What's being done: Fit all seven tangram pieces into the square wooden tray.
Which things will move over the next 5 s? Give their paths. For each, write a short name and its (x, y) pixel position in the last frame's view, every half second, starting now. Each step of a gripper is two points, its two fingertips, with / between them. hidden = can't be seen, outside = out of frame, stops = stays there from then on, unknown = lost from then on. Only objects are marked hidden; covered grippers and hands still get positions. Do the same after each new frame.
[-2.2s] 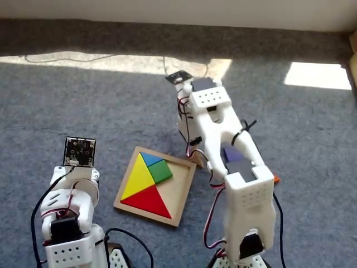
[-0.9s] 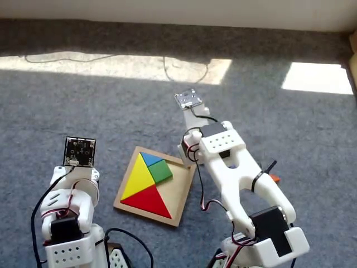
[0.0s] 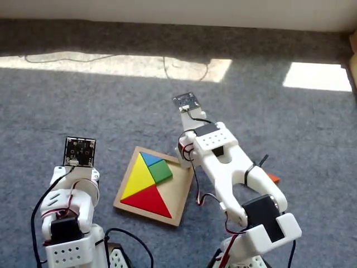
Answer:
right gripper: (200, 164)/(186, 168) (197, 162)/(182, 167) (199, 161)/(186, 165) (194, 163)/(181, 167) (189, 164)/(176, 168) (184, 168)/(172, 171) (180, 180)/(168, 180) (179, 185)/(167, 184) (185, 177)/(173, 177) (193, 193)/(181, 196) (182, 194)/(170, 198)

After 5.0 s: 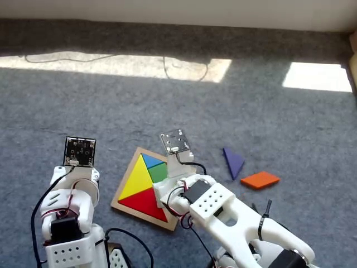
square wooden tray: (155, 188) (155, 188) (155, 188) (151, 182) (147, 176) (143, 170) (142, 167) stops
large yellow triangle: (137, 180) (137, 180) (137, 180) (133, 176) (129, 173) (125, 170) stops
large red triangle: (146, 204) (146, 204) (146, 204) (144, 198) (143, 192) (142, 186) stops
small blue triangle: (151, 161) (151, 161) (151, 161) (144, 156) (137, 152) (129, 148) (126, 147) stops
green square: (160, 175) (160, 175) (160, 175) (155, 168) (148, 162) (142, 155) (139, 153) stops
small tan triangle: hidden hidden hidden (160, 183) (155, 175) (151, 167) (149, 164) stops
right gripper: (182, 194)/(170, 198) (192, 193)/(180, 195) (188, 193)/(176, 196) (176, 186)/(164, 190) (171, 176)/(160, 181) (166, 167)/(155, 173) (196, 155)/(183, 160) (231, 156)/(214, 158) (238, 164)/(219, 164) (244, 165)/(224, 164) (243, 164)/(224, 164)

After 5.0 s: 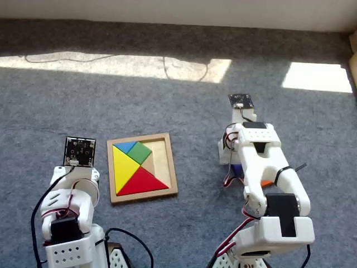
purple triangle: (238, 165) (237, 164) (237, 164) (237, 164) (235, 165) (236, 166) (232, 167) (229, 169) (211, 157) (180, 138) (164, 143)
right gripper: (243, 164)/(224, 164) (242, 162)/(223, 163) (241, 160)/(223, 162) (240, 161)/(221, 164) (240, 163)/(223, 166) (242, 166)/(226, 169) (238, 167)/(222, 170) (236, 168)/(221, 171) (218, 156)/(204, 160) (187, 140)/(175, 148) (171, 144)/(160, 153)

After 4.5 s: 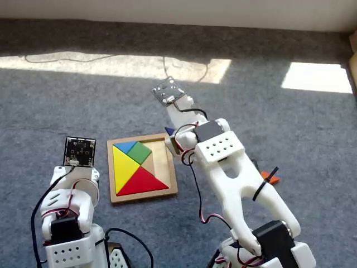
purple triangle: (180, 138) (164, 143) (154, 146) stops
right gripper: (187, 140)/(175, 148) (171, 144)/(160, 153) (162, 147)/(151, 157) (163, 149)/(152, 159) (166, 152)/(154, 161) (171, 152)/(158, 161) (187, 156)/(172, 162) (220, 165)/(203, 163) (254, 174)/(234, 164) (264, 180)/(246, 169) (268, 186)/(252, 174)

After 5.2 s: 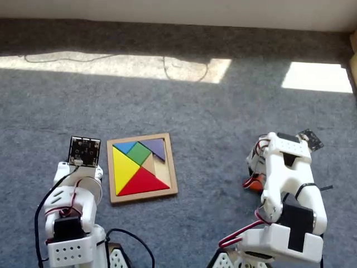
orange parallelogram: (262, 181) (255, 166) (246, 146) (215, 154) (211, 171) hidden hidden (204, 173) stops
right gripper: (269, 187)/(255, 175) (262, 173)/(248, 164) (254, 155)/(239, 150) (224, 157)/(208, 161) (220, 160)/(204, 166) (211, 165)/(195, 172) (201, 170)/(186, 177) (205, 174)/(190, 181) (211, 174)/(197, 181) stops

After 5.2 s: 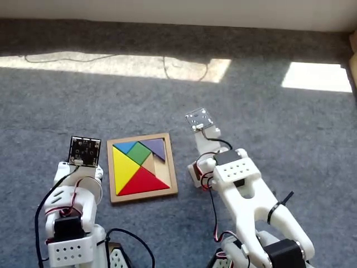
orange parallelogram: (205, 175) hidden hidden hidden (203, 171) (179, 165) (165, 164) (169, 170) stops
right gripper: (212, 174)/(198, 179) (204, 175)/(190, 181) (202, 176)/(188, 182) (211, 175)/(197, 181) (209, 171)/(195, 177) (186, 166)/(172, 172) (173, 163)/(159, 169) (174, 163)/(159, 168) (175, 165)/(161, 171) (179, 169)/(164, 175) (182, 169)/(167, 174)

